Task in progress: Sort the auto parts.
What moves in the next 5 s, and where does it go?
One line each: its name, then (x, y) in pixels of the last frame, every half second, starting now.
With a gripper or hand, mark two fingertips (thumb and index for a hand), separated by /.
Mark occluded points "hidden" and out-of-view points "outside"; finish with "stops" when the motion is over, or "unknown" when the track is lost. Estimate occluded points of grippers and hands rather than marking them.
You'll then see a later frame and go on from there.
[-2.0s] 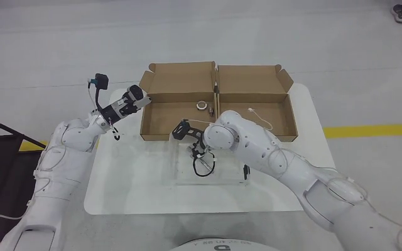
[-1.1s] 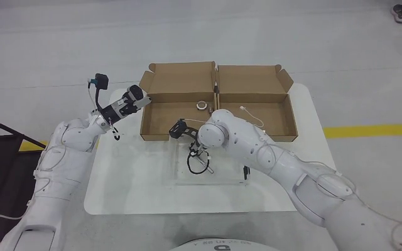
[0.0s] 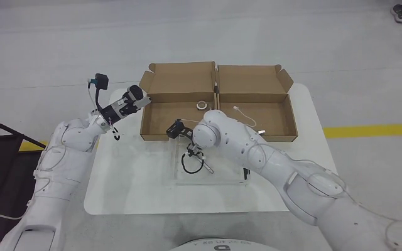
long metal rod: (201, 161) (201, 160) (203, 158) (207, 158) (209, 159) (209, 160) (211, 161) (211, 161) (211, 161) (208, 152) (211, 138)
robot's right gripper: (187, 156)/(192, 150) (188, 153)/(189, 152) (188, 153)/(189, 152) (193, 153)/(193, 152) (193, 154)/(193, 153) (195, 157)/(195, 156) (197, 157)/(197, 156) (197, 157)/(197, 156) (197, 157)/(197, 156) (196, 148)/(197, 147) (205, 128)/(206, 127)

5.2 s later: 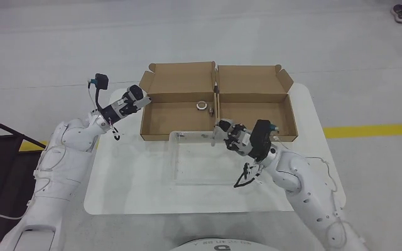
long metal rod: (215, 133) (225, 127) (231, 120) (231, 119) (237, 115) (247, 107) (269, 102) (290, 97) (283, 103) (276, 108) (270, 112)
robot's right gripper: (214, 126)/(215, 125) (238, 119)/(238, 118) (241, 106)/(241, 106) (242, 105)/(242, 104) (250, 97)/(249, 97) (260, 90)/(258, 90) (261, 89)/(259, 89) (309, 87)/(308, 87) (309, 92)/(309, 92) (284, 99)/(284, 100) (274, 101)/(279, 102)

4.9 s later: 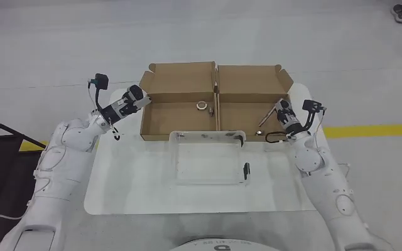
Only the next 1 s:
robot's right gripper: (276, 101)/(278, 101) (270, 99)/(282, 101) (286, 109)/(293, 94)

